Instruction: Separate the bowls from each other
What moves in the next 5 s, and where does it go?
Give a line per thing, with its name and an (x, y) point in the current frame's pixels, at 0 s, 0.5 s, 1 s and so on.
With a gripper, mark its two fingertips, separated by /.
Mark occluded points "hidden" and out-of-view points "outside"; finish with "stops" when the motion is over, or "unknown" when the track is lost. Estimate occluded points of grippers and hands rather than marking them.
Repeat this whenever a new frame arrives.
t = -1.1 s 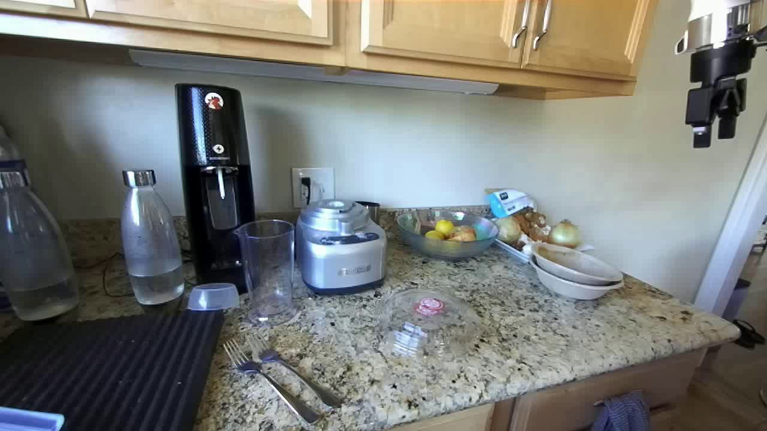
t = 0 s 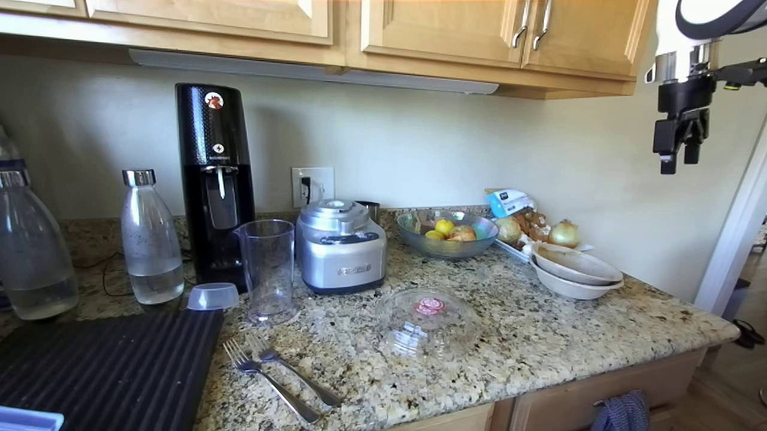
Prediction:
gripper: (689, 163)/(669, 173) (663, 189)/(640, 200) (662, 190)/(639, 201) (647, 200)/(619, 208) (618, 224)/(589, 233) (609, 235)/(581, 247) (607, 241)/(579, 254) (591, 254)/(566, 267) (582, 253)/(559, 270) (576, 262)/(561, 273) (569, 268)/(566, 271)

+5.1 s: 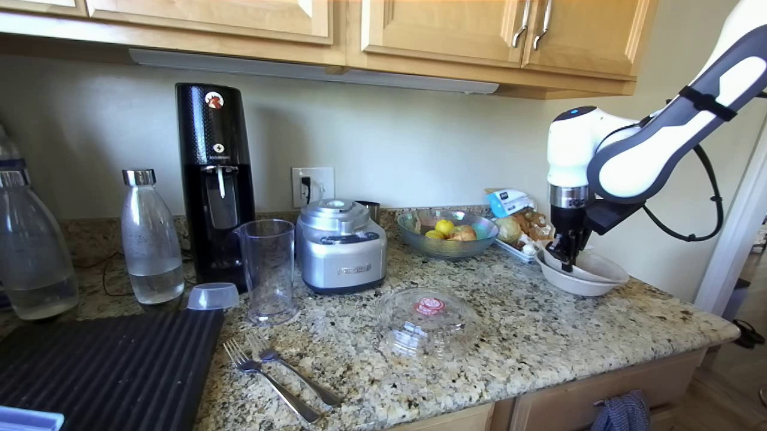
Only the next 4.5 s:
beige oval paper bowl: (582, 267) (585, 265) (579, 258) (571, 242) (554, 241) (539, 251) (528, 264) (534, 285) (532, 293) (531, 295)
gripper: (569, 268)/(567, 270) (568, 266)/(567, 267) (561, 251)/(559, 253) (554, 232)/(553, 233) (539, 228)/(538, 230) (518, 240)/(516, 242) (512, 253)/(510, 255) (522, 281)/(521, 283) (510, 301)/(509, 303) (511, 293)/(505, 304)

